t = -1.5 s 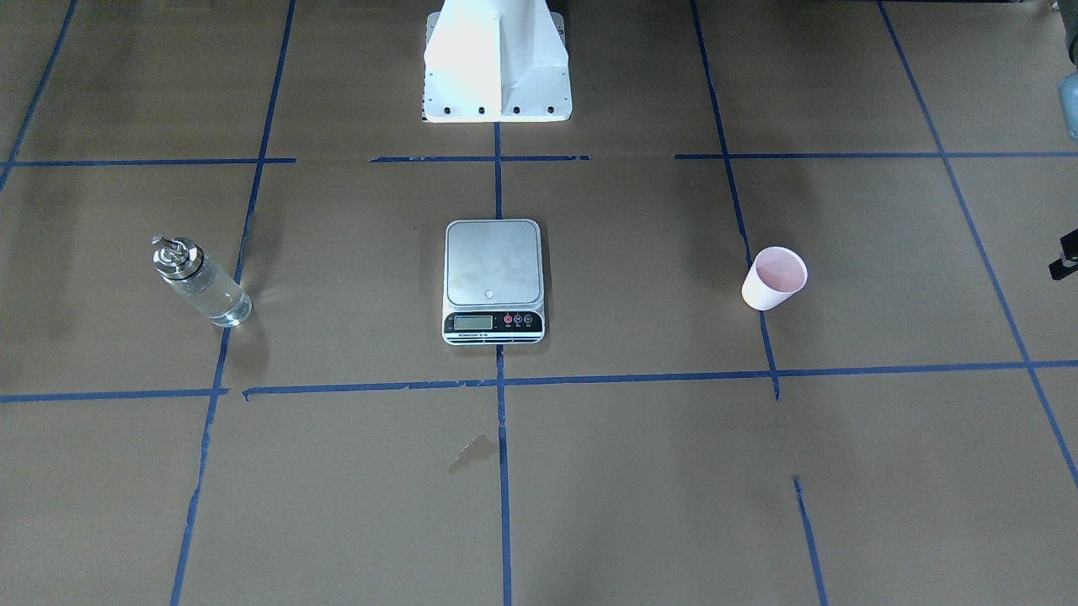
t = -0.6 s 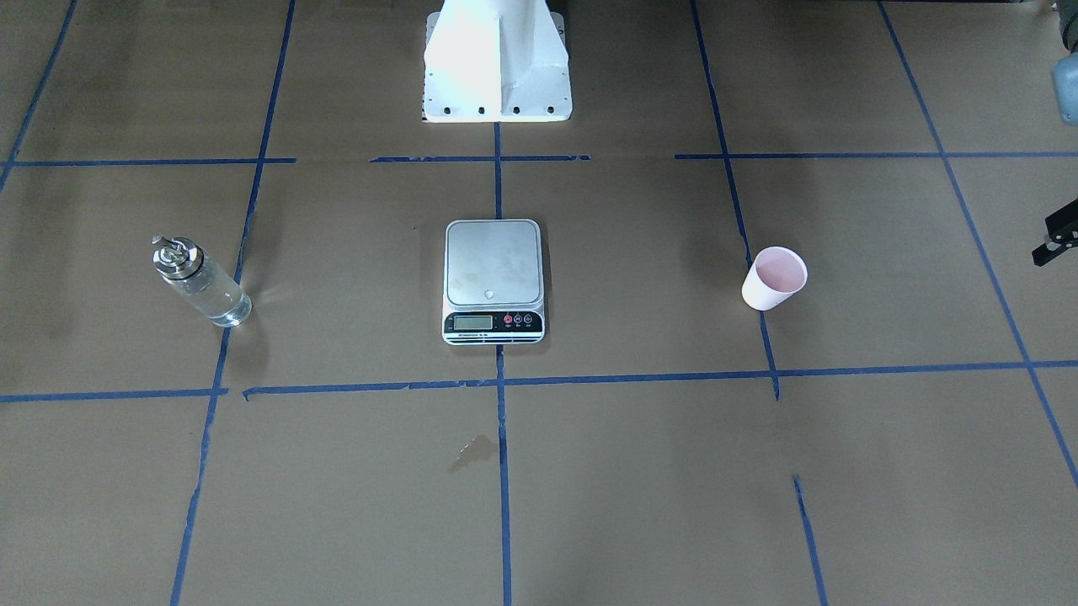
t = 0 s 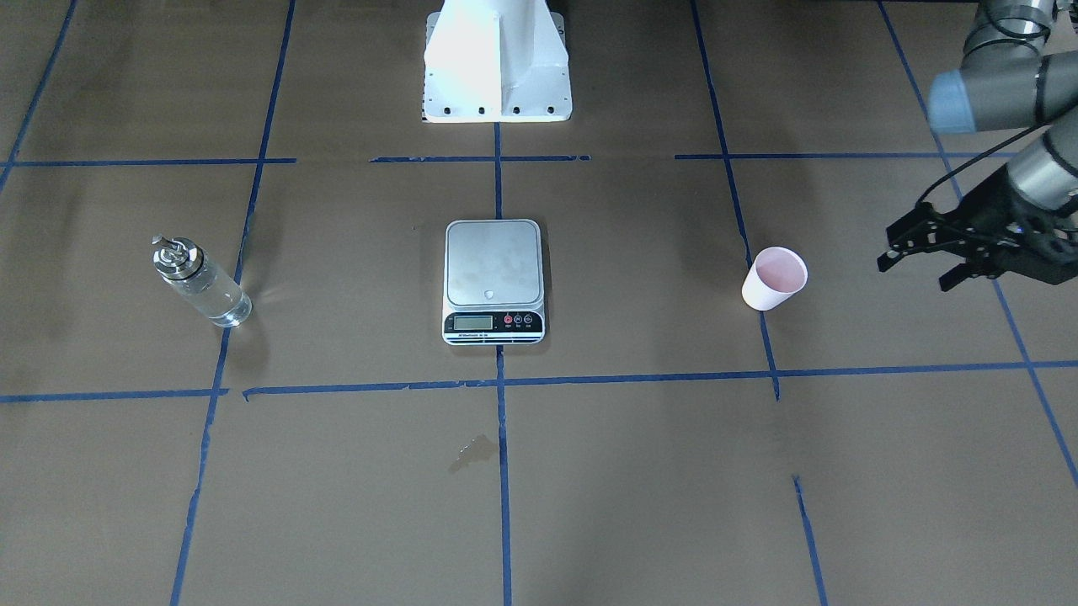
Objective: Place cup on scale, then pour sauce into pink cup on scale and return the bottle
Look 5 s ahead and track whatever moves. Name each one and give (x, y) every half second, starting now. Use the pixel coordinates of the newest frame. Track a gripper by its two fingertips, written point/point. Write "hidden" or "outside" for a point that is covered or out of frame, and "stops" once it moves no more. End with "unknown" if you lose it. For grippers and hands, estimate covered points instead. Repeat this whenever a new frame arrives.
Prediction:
pink cup: (773, 278) (773, 278) (773, 278) (756, 277) (722, 276) (639, 265) (546, 252) (487, 245) stops
robot's left gripper: (943, 286)/(885, 267) (852, 280)/(797, 267) (837, 280)/(784, 271) (803, 280)/(768, 273) (752, 277)/(750, 276) (645, 267)/(643, 267) (540, 241)/(538, 241) (507, 235)/(505, 236) (509, 242)/(507, 242) (536, 233)/(508, 236) (540, 208)/(493, 206)
robot's right gripper: outside outside outside outside outside outside outside (14, 265)/outside (25, 257)/outside (47, 250)/outside (82, 224)/(26, 258)

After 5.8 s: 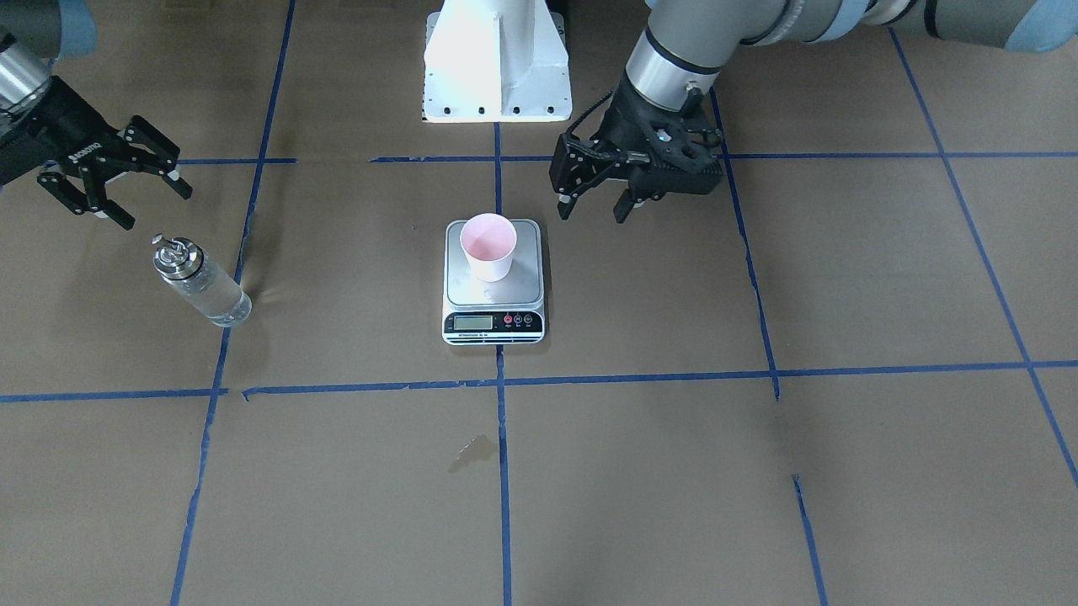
clear glass bottle with metal spout: (204, 283) (204, 283) (204, 283) (204, 283) (204, 283) (204, 283) (204, 283) (205, 283) (215, 283) (225, 284) (236, 285)
robot's left gripper: (644, 229)/(592, 224) (735, 261)/(680, 255) (822, 283)/(764, 273) (916, 298)/(851, 283) (934, 297)/(867, 283) stops
robot's right gripper: (213, 202)/(159, 227) (255, 220)/(198, 237) (264, 234)/(201, 245) (232, 257)/(168, 260) (243, 276)/(180, 277) (246, 285)/(184, 286) (244, 292)/(181, 291) (237, 299)/(176, 298) (239, 304)/(193, 305) (248, 303)/(198, 306) (265, 307)/(214, 311)

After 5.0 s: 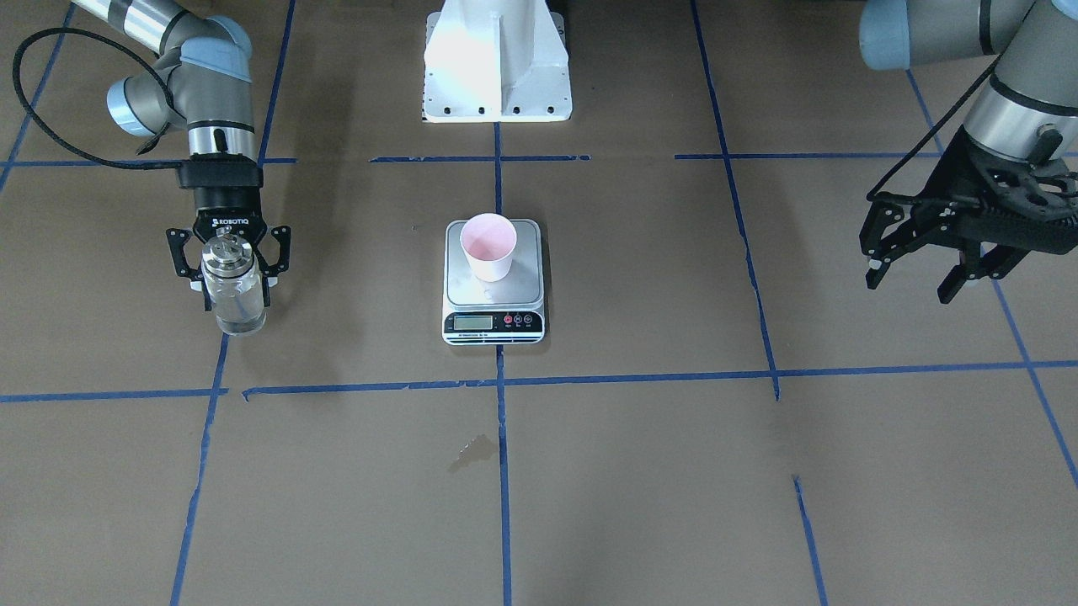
clear glass bottle with metal spout: (234, 284) (271, 291) (308, 297) (349, 280) (365, 269) (381, 259) (376, 259) (371, 258) (365, 256) (360, 251) (367, 241)
robot's left gripper: (939, 297)/(872, 283) (939, 297)/(872, 284) (940, 297)/(872, 283) (941, 297)/(874, 284) (942, 297)/(875, 284) (931, 289)/(866, 274) (929, 289)/(864, 275) (929, 290)/(864, 276) (922, 287)/(858, 272) stops
robot's right gripper: (264, 307)/(213, 311) (288, 318)/(238, 318) (314, 321)/(271, 315) (345, 304)/(314, 296) (373, 285)/(349, 276) (371, 279)/(354, 269) (365, 278)/(354, 267) (354, 278)/(349, 266) (348, 278)/(344, 265) (342, 273)/(335, 259) (354, 269)/(333, 255)

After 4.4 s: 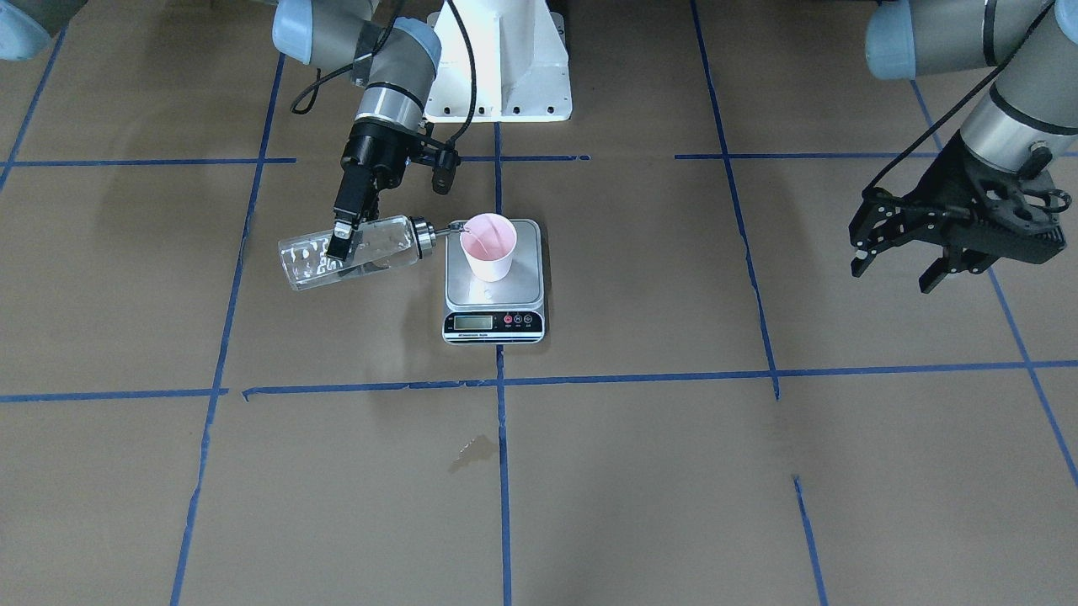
clear glass bottle with metal spout: (359, 253) (366, 243) (368, 234) (308, 241) (253, 249) (234, 260) (214, 270) (220, 269) (228, 266) (234, 263) (236, 261)
robot's left gripper: (920, 287)/(856, 271) (917, 288)/(853, 272) (916, 287)/(852, 270) (910, 284)/(843, 267) (905, 280)/(837, 262) (907, 279)/(839, 262) (928, 280)/(862, 265) (1005, 285)/(938, 269) (1034, 283)/(967, 267) stops
robot's right gripper: (343, 274)/(337, 261) (350, 270)/(332, 256) (375, 259)/(338, 247) (353, 261)/(304, 256) (276, 275)/(227, 274) (248, 288)/(201, 285) (243, 295)/(198, 291) (250, 293)/(206, 289) (257, 290)/(213, 286) (263, 287)/(218, 284) (281, 274)/(220, 271)

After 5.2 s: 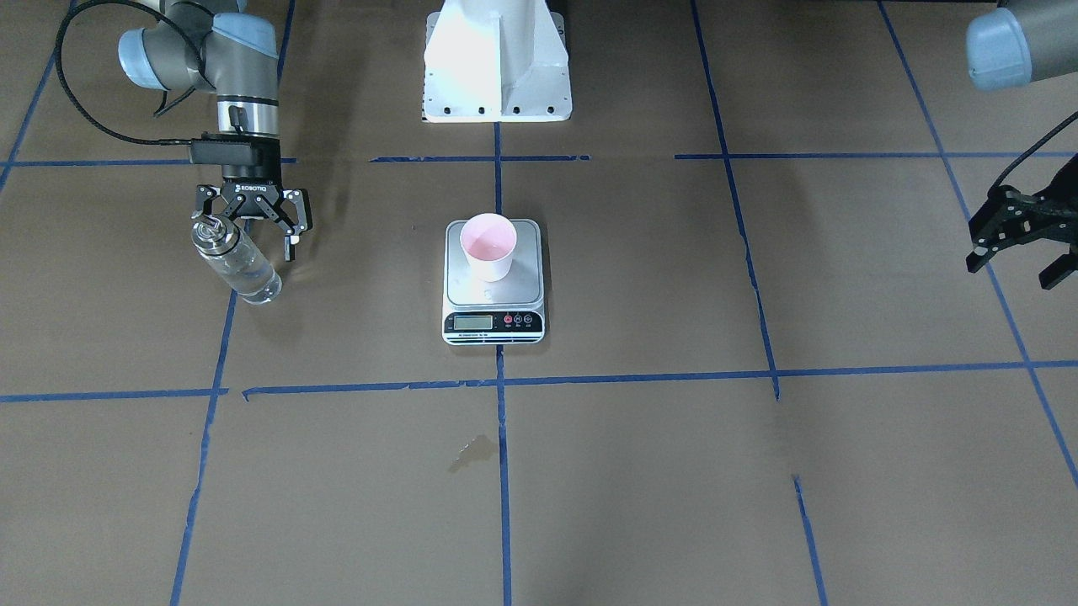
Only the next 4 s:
robot's left gripper: (1041, 283)/(973, 267) (1042, 283)/(973, 267) (1043, 283)/(973, 267) (1067, 273)/(989, 256) outside/(1065, 256) outside outside outside outside
robot's right gripper: (288, 261)/(227, 260) (285, 229)/(226, 230) (259, 201)/(201, 203) (177, 204)/(113, 209) (25, 223)/outside outside outside outside outside

